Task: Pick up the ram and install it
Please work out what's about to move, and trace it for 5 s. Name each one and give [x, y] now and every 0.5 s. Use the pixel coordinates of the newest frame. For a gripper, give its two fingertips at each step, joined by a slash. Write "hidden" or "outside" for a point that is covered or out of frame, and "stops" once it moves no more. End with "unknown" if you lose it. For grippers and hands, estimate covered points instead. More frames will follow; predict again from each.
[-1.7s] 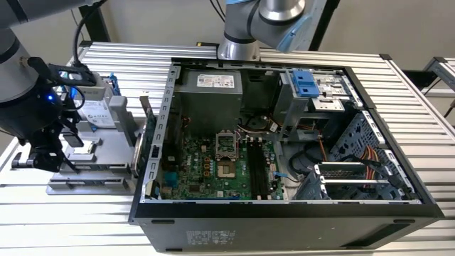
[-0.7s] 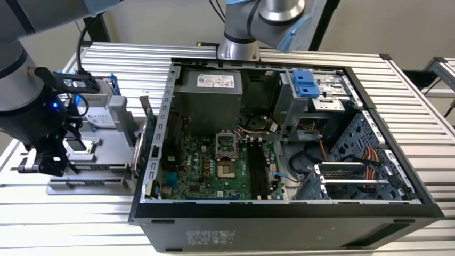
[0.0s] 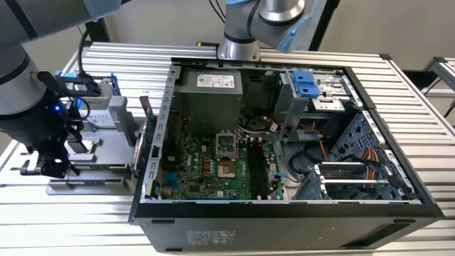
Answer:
gripper: [81, 140]/[66, 182] [82, 142]/[67, 183] [82, 144]/[67, 186] [83, 146]/[68, 188] [84, 147]/[69, 189] [85, 149]/[70, 190] [86, 150]/[72, 192] [87, 152]/[73, 193] [88, 153]/[74, 194] stops

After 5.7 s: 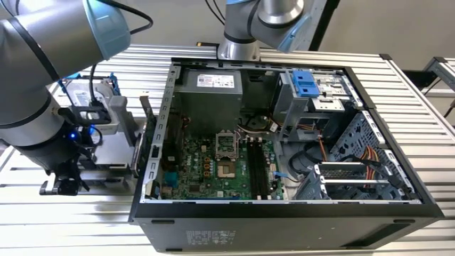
gripper: [91, 158]/[78, 198] [92, 159]/[78, 199] [92, 160]/[79, 200] [92, 160]/[79, 200] [92, 161]/[79, 201] [90, 176]/[86, 188] [88, 182]/[88, 182] stops

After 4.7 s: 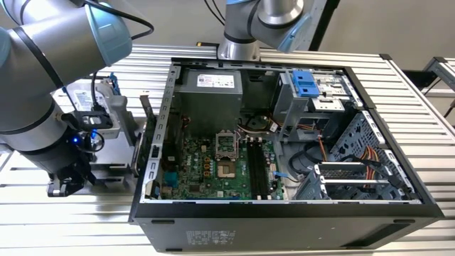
gray RAM stick: [87, 182] [87, 182] [87, 182] [87, 182] [86, 180] [84, 179] [82, 177] [81, 177] [80, 175] stops
gripper: [89, 182]/[89, 182] [89, 182]/[89, 182] [89, 182]/[89, 182] [89, 182]/[89, 182] [87, 181]/[87, 181] [86, 179]/[86, 179] [85, 178]/[85, 178] [84, 177]/[84, 177] [83, 176]/[83, 176] stops

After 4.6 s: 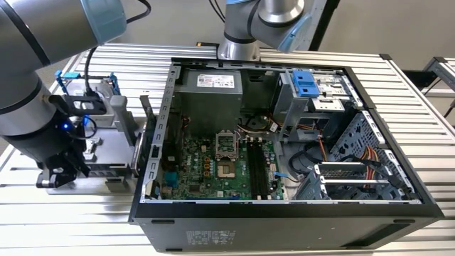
gray RAM stick: [79, 174] [78, 173] [77, 172] [76, 170] [75, 169] [74, 168] [73, 166] [71, 164] [70, 163] [70, 161] [68, 159]
gripper: [82, 174]/[82, 174] [81, 173]/[81, 173] [81, 172]/[81, 172] [80, 171]/[80, 171] [79, 169]/[79, 169] [78, 168]/[78, 168] [76, 166]/[76, 166] [75, 164]/[75, 164] [74, 162]/[74, 162] [72, 161]/[72, 161] [71, 159]/[71, 159]

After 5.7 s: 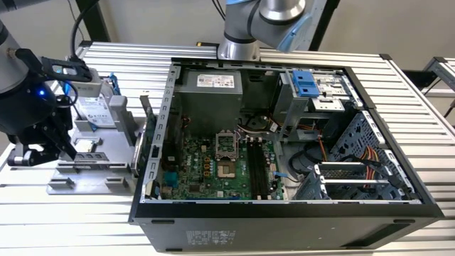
gray RAM stick: [66, 156] [65, 154] [64, 152] [62, 150] [60, 147] [59, 144] [57, 141] [55, 139] [53, 135] [50, 132] [49, 129]
gripper: [68, 156]/[68, 156] [67, 154]/[67, 154] [65, 151]/[65, 151] [63, 149]/[63, 149] [61, 146]/[61, 146] [59, 144]/[59, 144] [57, 141]/[57, 141] [55, 137]/[55, 137] [52, 134]/[52, 134] [49, 130]/[49, 130] [47, 127]/[47, 127]

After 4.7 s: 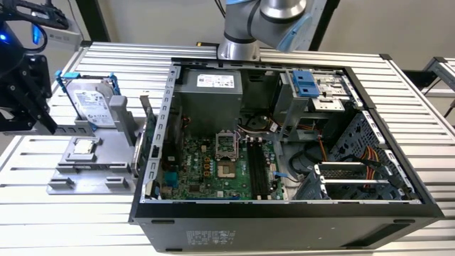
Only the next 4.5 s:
gray RAM stick: [50, 131] [48, 128] [48, 126] [51, 126] [53, 125] [56, 125] [60, 125] [61, 124] [60, 122] [58, 122]
gripper: [48, 129]/[48, 129] [46, 126]/[46, 126] [44, 124]/[44, 124] [44, 124]/[44, 124] [49, 124]/[49, 124] [57, 124]/[57, 124] [62, 124]/[62, 124] [62, 124]/[62, 124] [60, 121]/[60, 121] [60, 120]/[60, 120]

